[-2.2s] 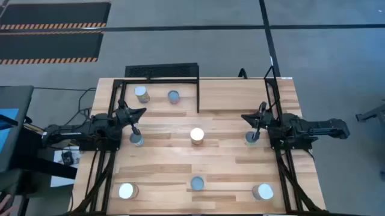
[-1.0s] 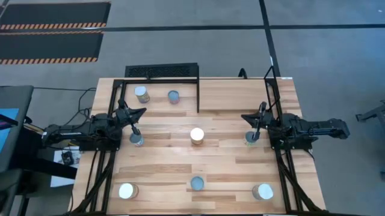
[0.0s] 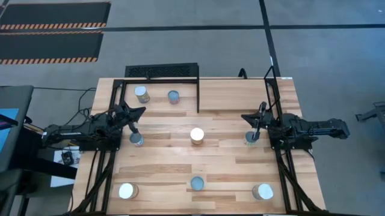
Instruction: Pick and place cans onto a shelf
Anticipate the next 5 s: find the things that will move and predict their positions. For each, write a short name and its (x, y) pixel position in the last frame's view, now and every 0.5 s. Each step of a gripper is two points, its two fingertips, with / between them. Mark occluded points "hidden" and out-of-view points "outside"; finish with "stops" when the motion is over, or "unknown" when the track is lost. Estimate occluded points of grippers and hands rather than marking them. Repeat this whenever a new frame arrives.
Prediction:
small pink can with grey lid: (174, 97) (174, 97) (174, 97) (174, 97) (174, 97) (173, 98) (173, 98) (180, 103) (200, 104) (215, 92) hidden
robot's left gripper: (146, 108)/(146, 108) (150, 115)/(150, 115) (161, 116)/(161, 116) (179, 119)/(179, 119) (175, 101)/(175, 101) (173, 95)/(174, 100) (174, 99)/(174, 99) (178, 112)/(178, 112) (201, 106)/(201, 106) (218, 94)/(218, 94) (217, 90)/(217, 90)

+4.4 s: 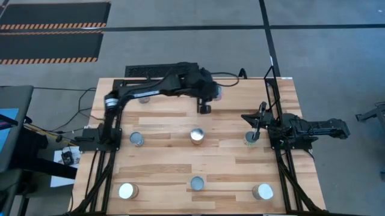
robot's left gripper: (216, 96)/(216, 96) (217, 90)/(217, 91) (217, 90)/(217, 90) (217, 91)/(217, 91) (217, 94)/(217, 94) (217, 95)/(217, 95) (219, 99)/(219, 99) (219, 102)/(219, 102) (219, 101)/(219, 102) (218, 97)/(219, 101) (219, 88)/(219, 89)

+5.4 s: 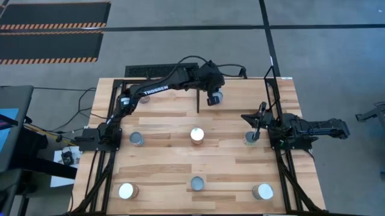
robot's left gripper: (220, 88)/(220, 88) (212, 88)/(212, 88) (189, 96)/(189, 96) (177, 103)/(177, 103) (173, 98)/(173, 98) (173, 98)/(173, 98) (173, 98)/(173, 98) (174, 101)/(174, 101) stops
robot's right gripper: (241, 117)/(241, 115) (241, 117)/(241, 115) (241, 117)/(241, 115) (241, 117)/(241, 115) (241, 117)/(241, 115) (242, 114)/(243, 113) (238, 119)/(238, 119) (231, 130)/(231, 130) (211, 139)/(211, 139) (199, 139)/(199, 134) (198, 142)/(197, 137)

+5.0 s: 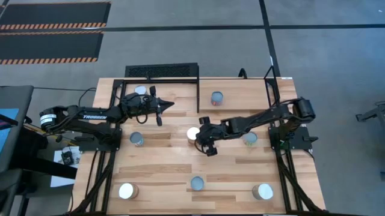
orange can with white lid: (194, 136) (198, 133) (218, 117) (233, 100) (232, 99) stops
robot's right gripper: (198, 142)/(197, 137) (197, 138)/(197, 137) (218, 118)/(218, 118) (228, 99)/(228, 99) (227, 97)/(227, 97) (227, 94)/(228, 94) (227, 95)/(228, 94) (227, 96)/(229, 94) (229, 96)/(230, 95) (216, 111)/(216, 111) (218, 120)/(218, 120)

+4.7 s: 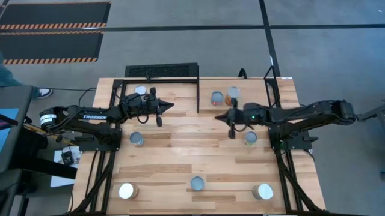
pale green can with white lid: (142, 95) hidden hidden hidden hidden hidden hidden hidden (148, 98) (164, 109) (190, 122)
robot's left gripper: (174, 104)/(174, 104) (174, 102)/(174, 102) (167, 99)/(167, 101) (154, 97)/(156, 100) (148, 96)/(148, 97) (142, 91)/(145, 95) (144, 92)/(147, 96) (145, 94)/(145, 94) (148, 96)/(148, 96) (162, 109)/(162, 109) (188, 122)/(188, 122)
robot's right gripper: (215, 118)/(215, 118) (220, 121)/(220, 121) (224, 121)/(224, 120) stops

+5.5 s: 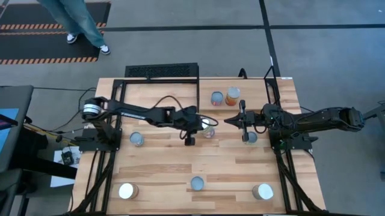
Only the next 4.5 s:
robot's left gripper: (203, 129)/(203, 129) (207, 128)/(207, 129) (206, 125)/(206, 126) (190, 124)/(190, 124) (181, 117)/(181, 117) stops
robot's right gripper: (224, 121)/(224, 120) (224, 121)/(224, 121) (224, 122)/(224, 121) (221, 122)/(221, 122) (210, 136)/(210, 131) (209, 137)/(209, 130) (208, 134)/(208, 132) (219, 128)/(219, 128) (244, 113)/(244, 113) (246, 99)/(246, 99)

